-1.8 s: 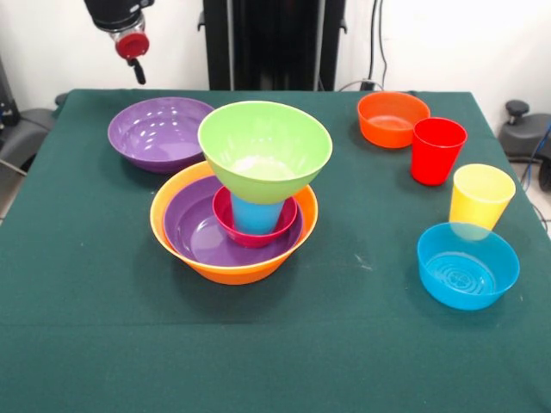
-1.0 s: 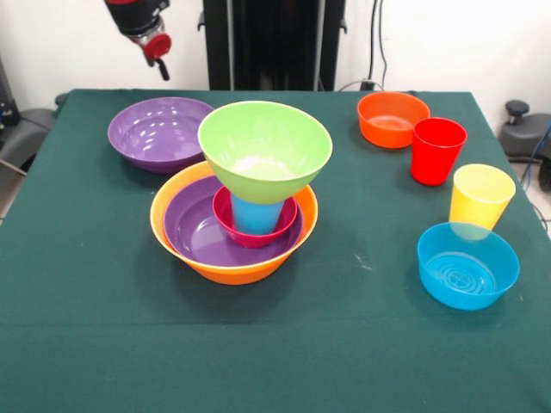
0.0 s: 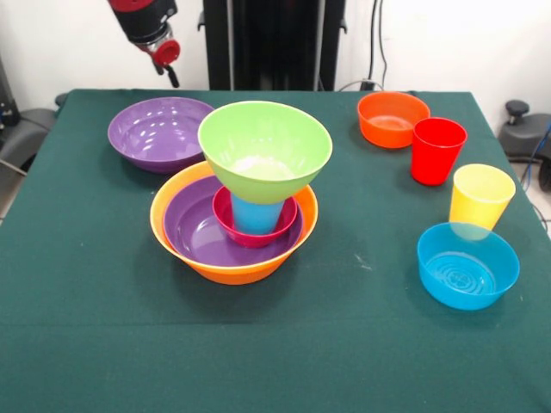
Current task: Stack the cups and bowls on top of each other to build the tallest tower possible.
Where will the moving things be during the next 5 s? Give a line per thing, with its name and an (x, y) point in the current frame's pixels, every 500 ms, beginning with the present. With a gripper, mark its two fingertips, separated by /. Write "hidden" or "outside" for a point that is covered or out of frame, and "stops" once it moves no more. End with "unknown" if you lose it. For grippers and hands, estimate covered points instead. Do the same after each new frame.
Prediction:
robot gripper: (176, 87)/(170, 83) (175, 89)/(168, 85) (163, 88)/(157, 84) (155, 89)/(150, 85) (153, 92)/(149, 88) (155, 95)/(151, 90) (155, 95)/(151, 90) (151, 96)/(147, 92) (141, 97)/(138, 92) (136, 98)/(133, 93) (136, 100)/(133, 95)

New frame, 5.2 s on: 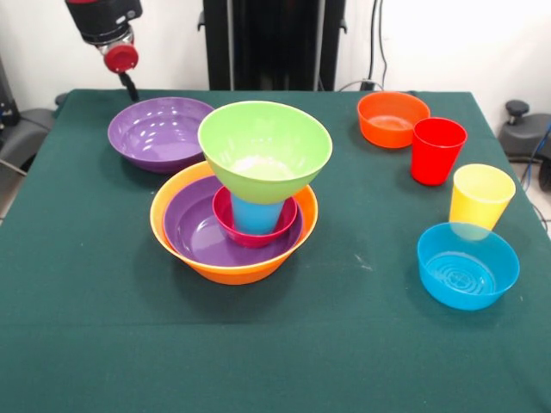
robot gripper: (136, 101)/(133, 96) (136, 103)/(133, 98) (130, 101)/(127, 96) (126, 94)/(124, 89) (128, 98)/(126, 93) (142, 108)/(139, 102) (155, 122)/(150, 116) (157, 125)/(153, 119) (152, 126)/(149, 119) (147, 126)/(145, 122) (146, 125)/(144, 121)

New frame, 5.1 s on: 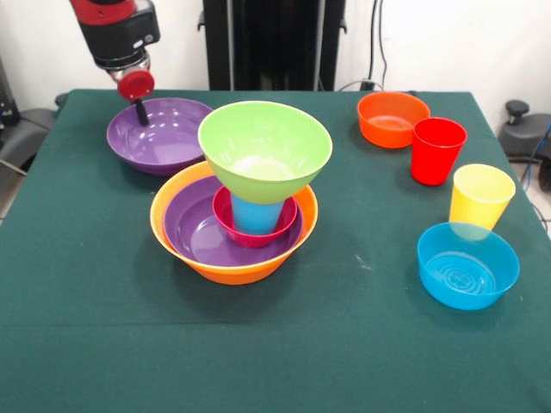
shallow purple bowl: (163, 136) (158, 127) (134, 119) (134, 103) (134, 87) (138, 57) (126, 41) (165, 39) (210, 44) (195, 37) (199, 35)
robot gripper: (146, 125)/(144, 121) (141, 107)/(139, 103) (135, 93)/(133, 91) (137, 82)/(134, 79) (138, 69)/(136, 68) (135, 48)/(132, 47) (110, 25)/(108, 26) (137, 17)/(133, 19) (173, 22)/(169, 24) (164, 17)/(160, 19) (170, 17)/(167, 19)

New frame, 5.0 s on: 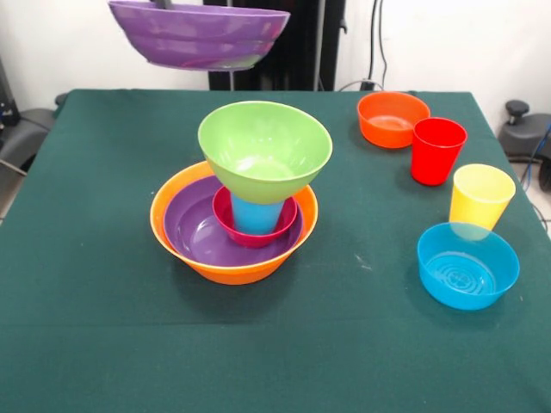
shallow purple bowl: (199, 35) (271, 52) (284, 66) (263, 74) (227, 96) (226, 113) (248, 118) (267, 122) (263, 126) stops
robot gripper: (170, 17)/(167, 19) (237, 40)/(233, 42) (255, 62)/(251, 64) (235, 67)/(232, 69) (206, 86)/(202, 87) (206, 99)/(202, 100) (221, 104)/(218, 105) (236, 108)/(232, 108) (233, 111)/(229, 112) (235, 114)/(231, 115) (237, 114)/(231, 115)

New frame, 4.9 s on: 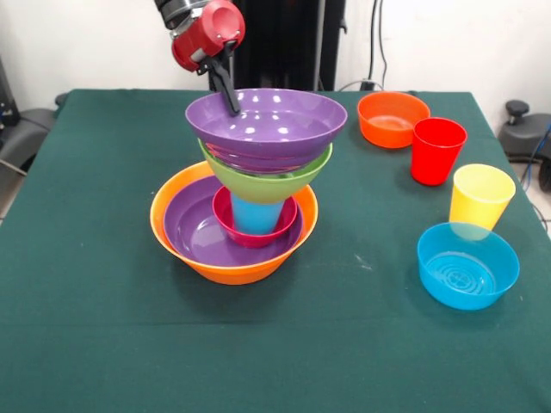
shallow purple bowl: (266, 129) (266, 125) (267, 122) (267, 122) (266, 121) (268, 123) (268, 119) (268, 118) (268, 118) (262, 118) (251, 115)
robot gripper: (236, 114)/(232, 115) (241, 111)/(223, 113) (244, 110)/(220, 113) (244, 110)/(220, 113) (241, 109)/(217, 112) (230, 109)/(216, 110) (224, 109)/(218, 110) (226, 107)/(220, 109) (226, 108)/(221, 110) (218, 107)/(213, 108) (206, 101)/(201, 103)

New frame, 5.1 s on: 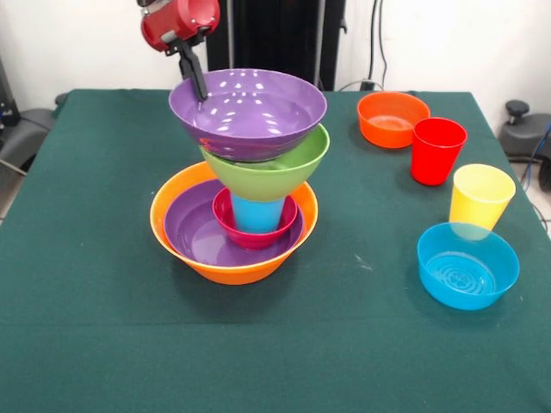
shallow purple bowl: (248, 114) (259, 124) stops
robot gripper: (203, 100)/(198, 102) (205, 94)/(181, 102) (206, 94)/(182, 103) (214, 98)/(190, 106) (227, 105)/(202, 110) (232, 108)/(208, 111) (236, 107)/(212, 110) (238, 105)/(213, 108) (220, 94)/(196, 101) (197, 79)/(176, 87) (187, 71)/(166, 78)

